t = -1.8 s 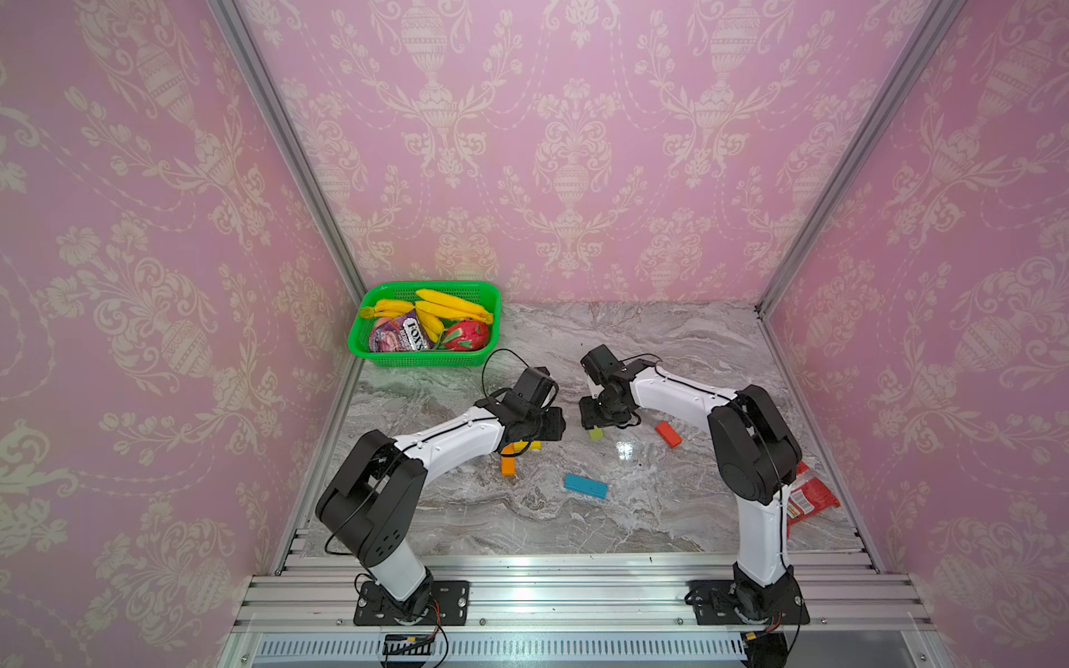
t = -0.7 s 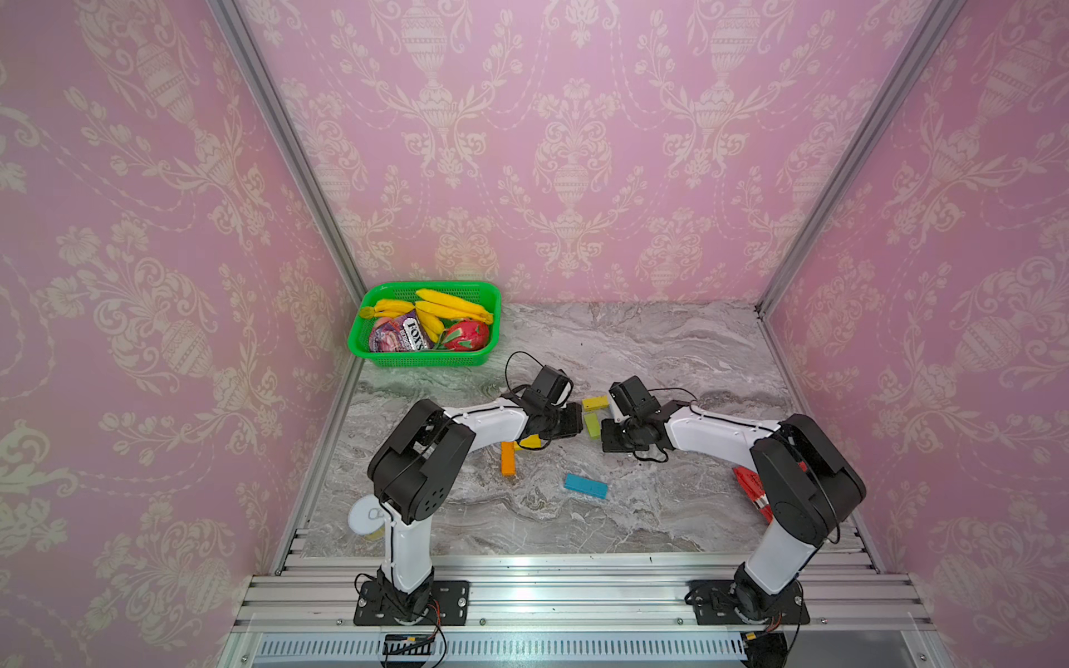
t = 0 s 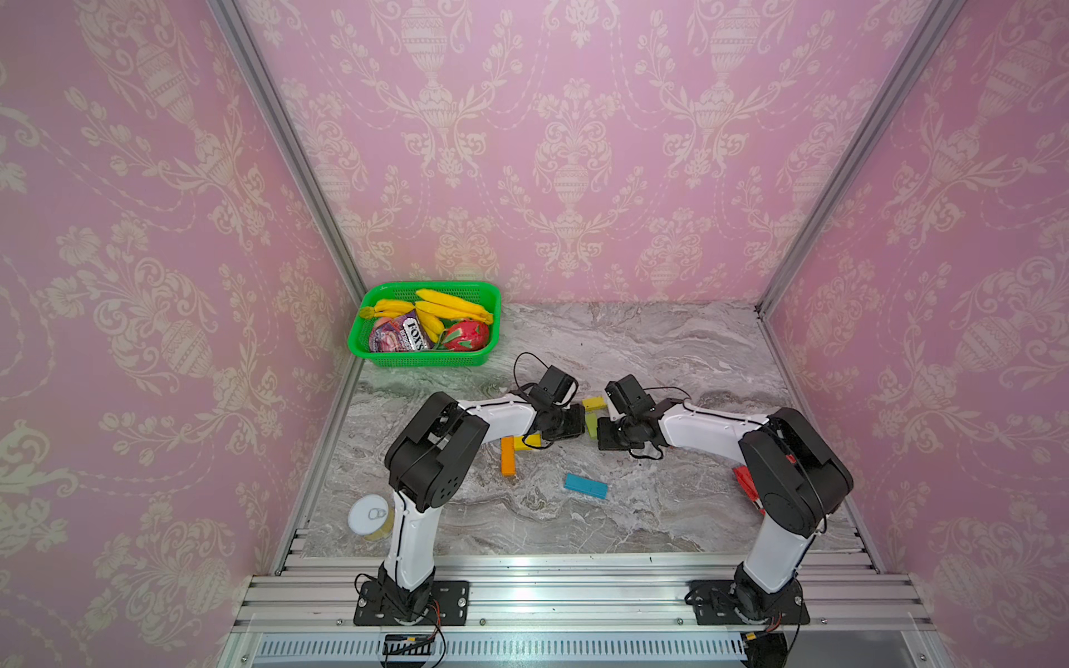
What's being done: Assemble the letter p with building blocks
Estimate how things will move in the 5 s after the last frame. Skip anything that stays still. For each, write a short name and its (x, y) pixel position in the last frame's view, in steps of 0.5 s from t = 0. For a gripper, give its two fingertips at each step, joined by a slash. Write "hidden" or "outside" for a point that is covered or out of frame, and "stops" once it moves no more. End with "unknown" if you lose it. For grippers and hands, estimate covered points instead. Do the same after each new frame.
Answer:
robot's left gripper: (583, 430)/(583, 430) (585, 428)/(586, 428) (586, 427)/(586, 427) (586, 427)/(586, 427) (577, 424)/(578, 424) (575, 418)/(575, 418) (575, 418)/(575, 418) (574, 421)/(574, 421) (577, 399)/(577, 399) stops
robot's right gripper: (600, 440)/(602, 440) (599, 438)/(602, 438) (600, 435)/(602, 436) (599, 436)/(601, 436) (598, 437)/(600, 437) (596, 435)/(598, 435) (596, 435)/(598, 435) (605, 424)/(638, 424) (661, 429)/(703, 429) (659, 438)/(695, 435) (659, 438)/(682, 436)

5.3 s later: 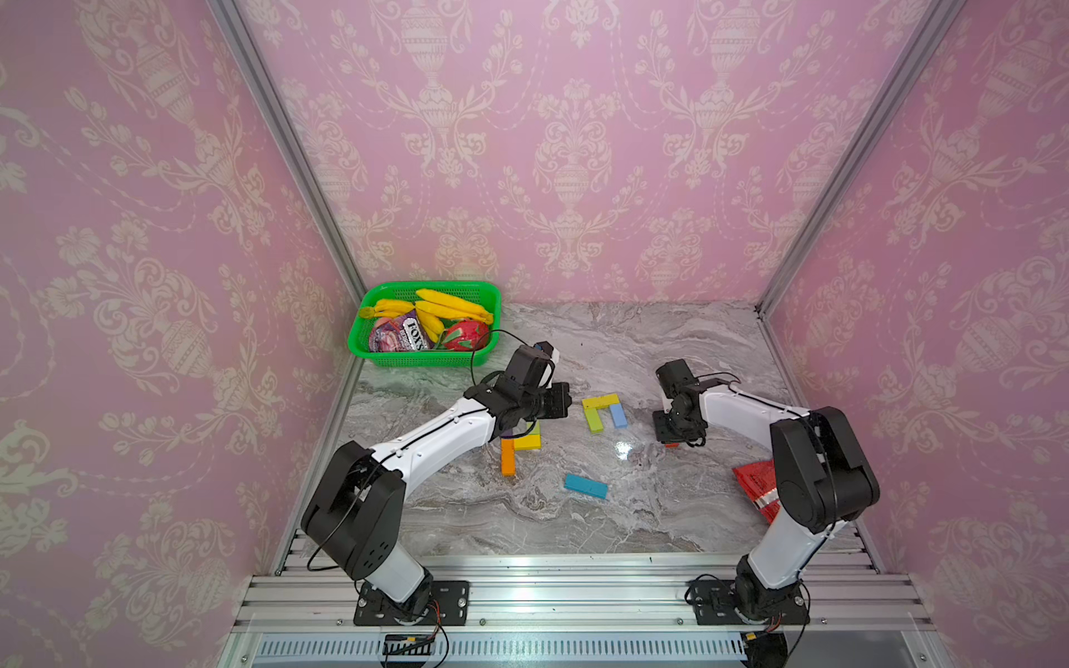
red block: (668, 434) hidden (630, 423) hidden hidden hidden (626, 446) stops
robot's left gripper: (570, 401)/(570, 401) (570, 402)/(570, 402) (570, 402)/(570, 402) (568, 400)/(568, 400) (568, 400)/(568, 400) (569, 405)/(570, 405) (582, 412)/(582, 412) (607, 426)/(607, 426) (614, 435)/(615, 435) stops
robot's right gripper: (663, 437)/(676, 436) (666, 435)/(679, 434) (635, 422)/(646, 416) (623, 440)/(633, 432) (621, 448)/(630, 440) (622, 452)/(638, 438) (632, 434)/(656, 425) (651, 463)/(653, 463) (639, 463)/(642, 463) stops

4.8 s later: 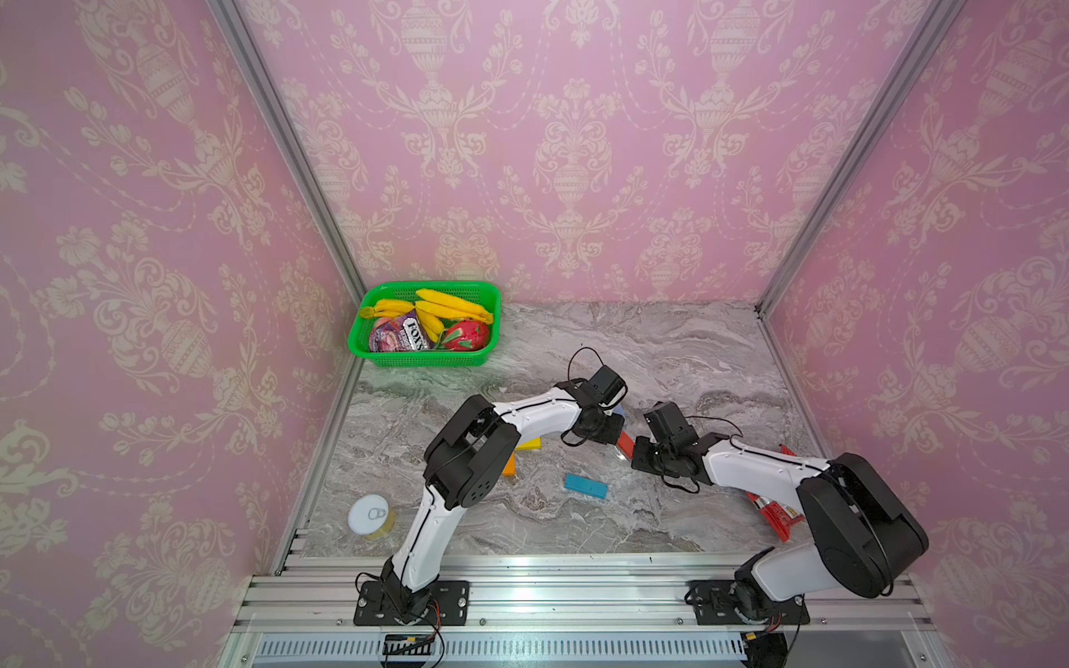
robot's left gripper: (610, 436)/(611, 436) (611, 435)/(612, 435) (611, 439)/(612, 439) (604, 442)/(605, 442) (596, 427)/(596, 427) (575, 424)/(575, 424) (569, 428)/(570, 428) (571, 429)/(572, 429) (577, 434)/(577, 434) (584, 433)/(584, 433) (589, 429)/(589, 429)
robot's right gripper: (636, 458)/(638, 458) (633, 455)/(635, 456) (631, 447)/(633, 448) (644, 451)/(648, 452) (647, 439)/(651, 440) (633, 441)/(636, 441) (622, 451)/(624, 451) (617, 446)/(621, 447) (626, 444)/(630, 444) stops

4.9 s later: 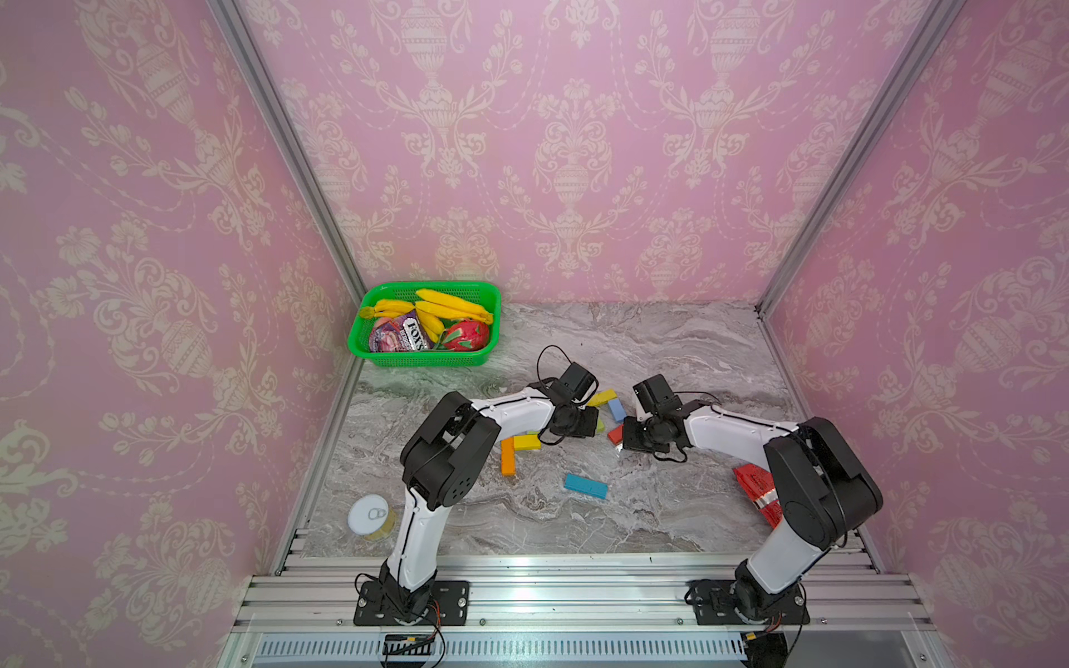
robot's left gripper: (588, 430)/(588, 430) (588, 430)/(589, 430) (588, 430)/(588, 430) (588, 430)/(588, 430) (588, 430)/(588, 430) (587, 430)/(587, 430) (585, 428)/(586, 428) (583, 429)/(584, 429) (581, 427)/(581, 427) (565, 410)/(572, 410) (544, 404)/(559, 404)
robot's right gripper: (624, 441)/(629, 442) (623, 442)/(628, 442) (622, 441)/(626, 442) (622, 439)/(626, 440) (622, 438)/(626, 439) (633, 439)/(638, 440) (630, 436)/(635, 437) (628, 434)/(633, 434) (640, 434)/(646, 435) (639, 417)/(654, 419) (590, 474)/(614, 459)

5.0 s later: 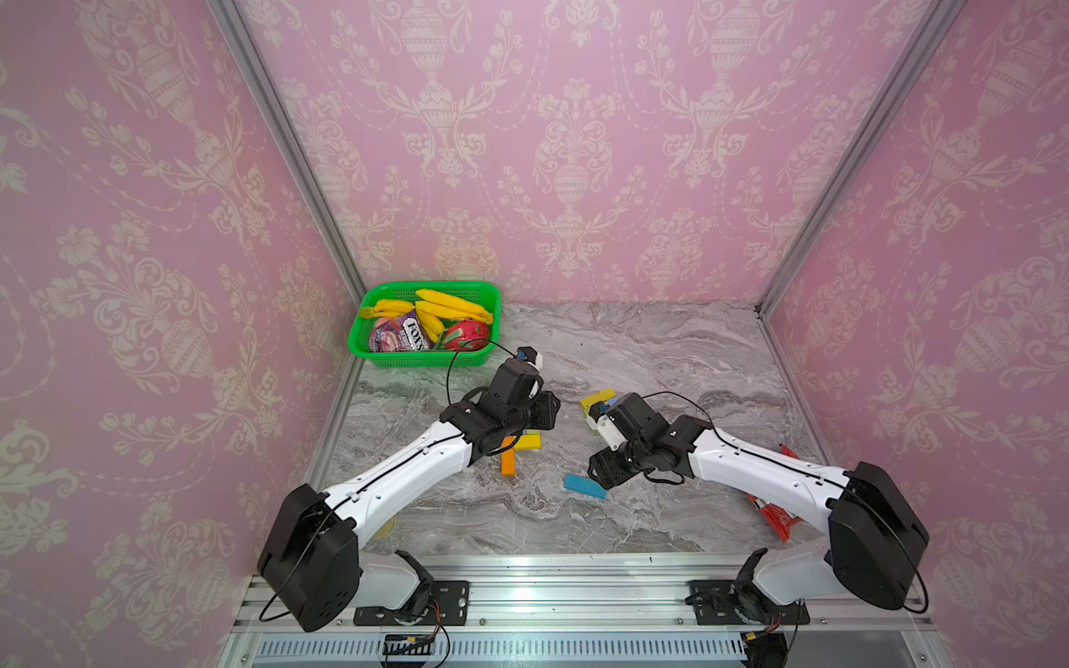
teal block: (585, 486) (587, 479) (589, 473) (591, 468) hidden hidden hidden (610, 453) stops
robot's left gripper: (544, 404)/(559, 404) (515, 411)/(531, 410) (507, 412)/(523, 411) (512, 416)/(527, 414) (517, 415)/(532, 413) (529, 413)/(544, 411) (530, 411)/(545, 409) (542, 419)/(556, 418) (582, 449)/(582, 449) (596, 448)/(596, 448) (596, 458)/(596, 458)
robot's right gripper: (590, 474)/(614, 459) (586, 502)/(607, 478) (589, 488)/(596, 479) (594, 465)/(603, 458) (607, 450)/(617, 445) (612, 465)/(622, 460) (608, 460)/(618, 456) (602, 453)/(632, 442) (635, 455)/(637, 455) (629, 456)/(631, 456) (621, 456)/(623, 456)

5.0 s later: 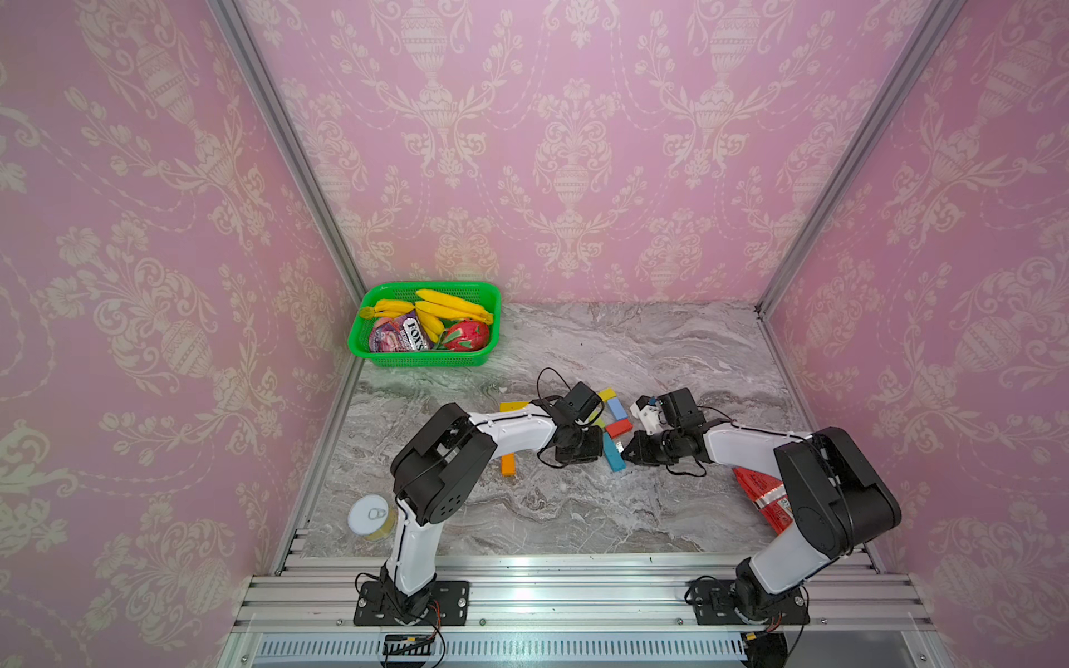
robot's right gripper: (621, 456)/(623, 456) (619, 455)/(621, 455) (616, 450)/(618, 451) (615, 447)/(617, 448) (614, 444)/(616, 445) (615, 443)/(617, 443) (614, 441)/(616, 441) (614, 441)/(616, 441) (617, 443)/(619, 444) (639, 437)/(641, 437) (636, 437)/(638, 438)

